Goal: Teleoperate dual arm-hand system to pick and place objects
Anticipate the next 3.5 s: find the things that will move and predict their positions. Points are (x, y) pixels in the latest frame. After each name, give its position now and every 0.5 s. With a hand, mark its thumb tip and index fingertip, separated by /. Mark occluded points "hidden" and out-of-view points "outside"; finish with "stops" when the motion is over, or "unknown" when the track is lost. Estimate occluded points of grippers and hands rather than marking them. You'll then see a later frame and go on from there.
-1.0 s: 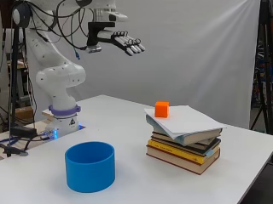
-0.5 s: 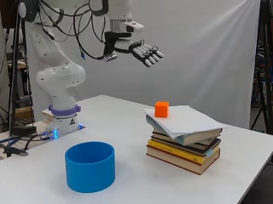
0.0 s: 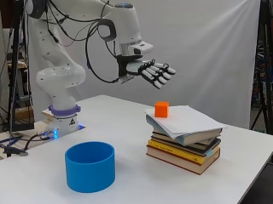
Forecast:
orange cube: (162, 110) (162, 110) (160, 102) (133, 70) (115, 94) (98, 119) (92, 148) (94, 166)
five-fingered robot hand: (160, 71)/(175, 73) (162, 96)/(175, 99) (160, 99)/(166, 102) (132, 65)/(139, 68) (119, 89)/(121, 93) (107, 113)/(104, 118) (106, 120)/(100, 129) (111, 116)/(103, 130)

